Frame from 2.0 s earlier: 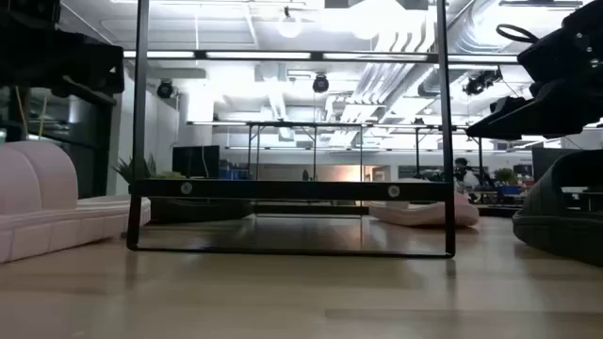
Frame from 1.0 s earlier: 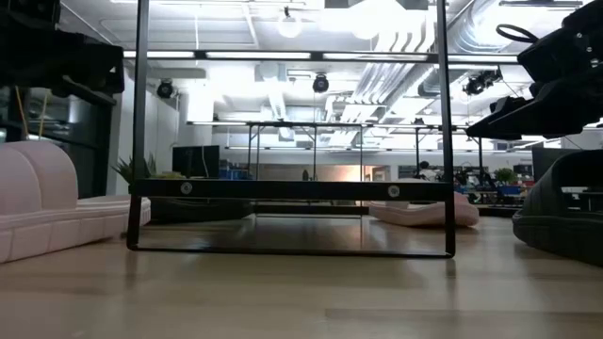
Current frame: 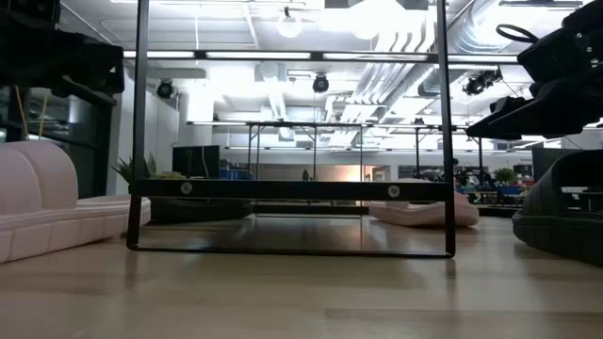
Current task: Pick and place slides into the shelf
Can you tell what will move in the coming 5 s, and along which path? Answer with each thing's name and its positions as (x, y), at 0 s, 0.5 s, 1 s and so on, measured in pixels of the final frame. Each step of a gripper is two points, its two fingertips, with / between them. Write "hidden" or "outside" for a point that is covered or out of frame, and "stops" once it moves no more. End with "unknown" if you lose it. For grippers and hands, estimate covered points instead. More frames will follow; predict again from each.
robot's left gripper: (118, 37)/(86, 26) (118, 37)/(86, 26) (118, 37)/(86, 25) (118, 37)/(86, 26) (118, 37)/(86, 26) (118, 37)/(86, 26) (118, 37)/(86, 26) (118, 37)/(86, 26) (118, 37)/(86, 26) (123, 38)/(95, 15) (128, 29)/outside
robot's right gripper: (488, 131)/(467, 134) (488, 131)/(467, 134) (488, 131)/(467, 134) (488, 131)/(467, 134) (488, 131)/(467, 134) (488, 131)/(467, 134) (488, 131)/(467, 134) (488, 131)/(467, 134) (488, 131)/(467, 134) (487, 128)/(467, 132) (466, 70)/(460, 106)

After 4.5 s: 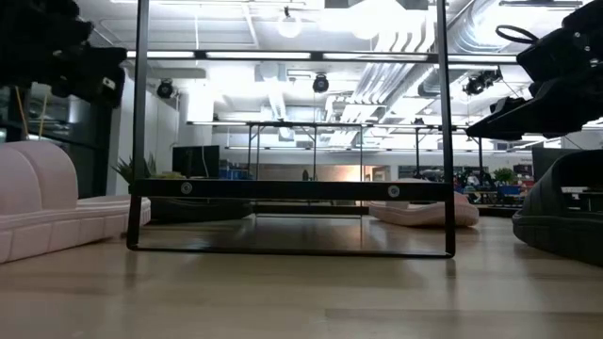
robot's left gripper: (123, 38)/(95, 15) (128, 29)/outside (138, 34)/(130, 1) (143, 39)/(139, 10) (152, 39)/(148, 13) outside outside outside outside outside outside
robot's right gripper: (487, 128)/(467, 132) (466, 70)/(460, 106) (460, 69)/(459, 105) (452, 72)/(453, 105) outside/(450, 32) outside outside outside outside outside outside

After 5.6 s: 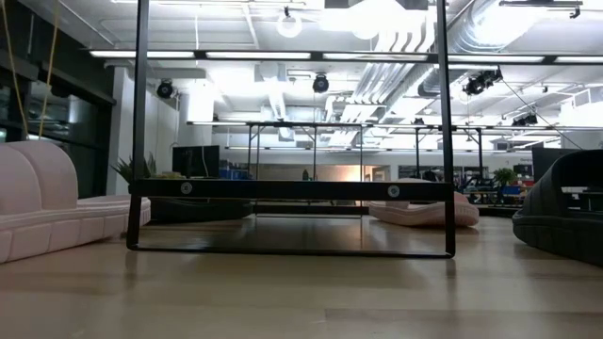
robot's right gripper: outside outside outside/(511, 14) (519, 15)/(520, 62) (516, 52)/(517, 96) (518, 76)/(521, 120) (551, 88)/(551, 134) (548, 95)/(546, 144) (532, 115)/(536, 166) (560, 120)/(565, 174) (560, 124)/(566, 178)

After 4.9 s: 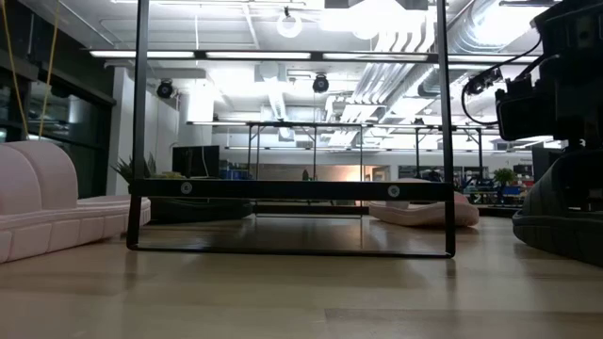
black slide sandal: (582, 211) (582, 211) (585, 211) (587, 211) (594, 211) (599, 212) (599, 212) (599, 212) (599, 212) (598, 205) (596, 196)
robot's right gripper: (562, 123)/(568, 177) (546, 124)/(553, 176) (534, 129)/(543, 179) (565, 134)/(575, 186) (592, 123)/outside (601, 139)/outside outside outside outside (593, 182)/(594, 185) (578, 147)/(578, 148)

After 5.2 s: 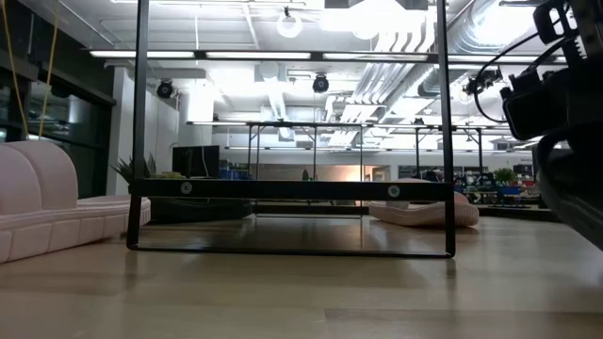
black slide sandal: (595, 192) (571, 152) (539, 89) (458, 79) (414, 59) (410, 39) (388, 26) (369, 30) (354, 51) (336, 73) (312, 82)
black metal shoe rack: (293, 132) (293, 132) (293, 132) (269, 132) stops
robot's right gripper: (576, 136)/(576, 136) (553, 117)/(553, 118) (499, 73)/(499, 73) (454, 63)/(454, 63) (434, 52)/(434, 52) (437, 25)/(437, 25) outside (386, 13)/(386, 13) (386, 35)/(386, 35) (367, 55)/(367, 55) (344, 61)/(344, 61)

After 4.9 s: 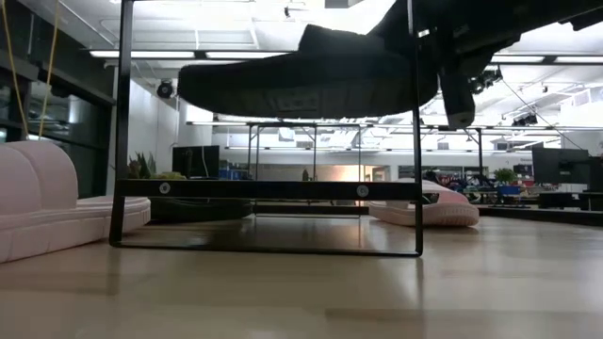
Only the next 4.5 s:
black slide sandal: (314, 79) (305, 93) (306, 109) (307, 112) (305, 116) (301, 115) (296, 108) (282, 121) (289, 126) (293, 134)
robot's right gripper: (348, 60)/(348, 60) (342, 71)/(342, 71) (345, 85)/(345, 85) (346, 87)/(346, 87) (343, 88)/(343, 88) (341, 85)/(341, 85) (336, 80)/(337, 82) (323, 87)/(326, 95) (323, 68)/(335, 95) (313, 62)/(338, 110)

